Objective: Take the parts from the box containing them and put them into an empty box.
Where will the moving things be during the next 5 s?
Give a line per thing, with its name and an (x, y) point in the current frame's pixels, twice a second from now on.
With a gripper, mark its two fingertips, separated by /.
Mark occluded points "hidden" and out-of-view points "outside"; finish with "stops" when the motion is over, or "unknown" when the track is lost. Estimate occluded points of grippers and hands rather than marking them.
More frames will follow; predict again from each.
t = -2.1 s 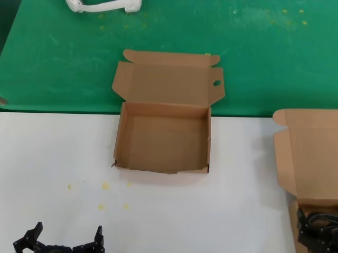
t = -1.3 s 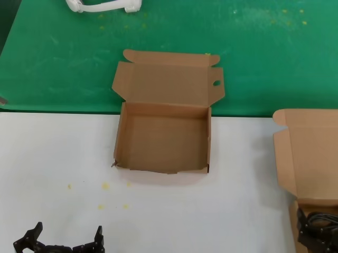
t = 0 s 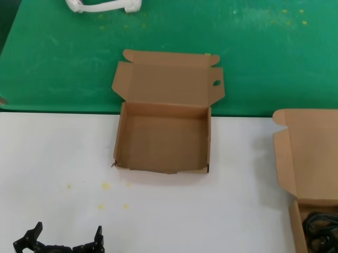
black bundled power cord: (332, 240) (332, 240) (332, 240) (332, 240) (332, 240) (332, 240) (332, 240) (332, 240) (332, 240) (332, 237) (319, 215)
robot's right gripper: (334, 232)/outside outside outside outside outside outside outside outside outside outside outside

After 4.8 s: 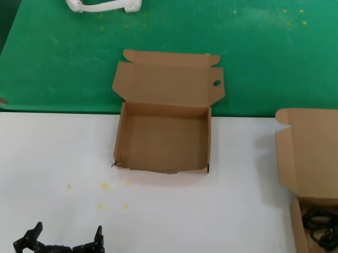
black bundled power cord: (332, 233) (299, 186) (249, 159) (186, 144) (161, 137) (161, 135) stops
robot's right gripper: outside (330, 199)/(330, 190) (244, 157)/(244, 147) (175, 141)/(174, 133) (164, 135)/(162, 127) (164, 127)/(164, 119) (166, 128)/(166, 116) (188, 111)/(194, 86) (248, 99)/(283, 63) (263, 109)/(312, 74) (266, 128)/(319, 98)

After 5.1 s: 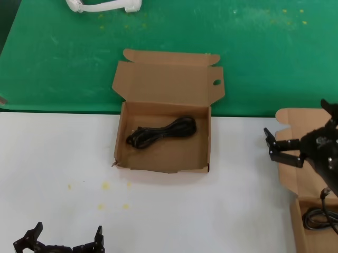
black bundled power cord: (328, 219) (328, 219) (330, 228) hidden hidden hidden hidden hidden hidden hidden hidden
large open cardboard box: (320, 186) (320, 186) (318, 192) (317, 197) (316, 203) (315, 206) stops
robot's right gripper: (267, 132)/(320, 104) (274, 153)/(330, 132) (284, 177)/outside (296, 204)/outside (298, 208)/outside stops

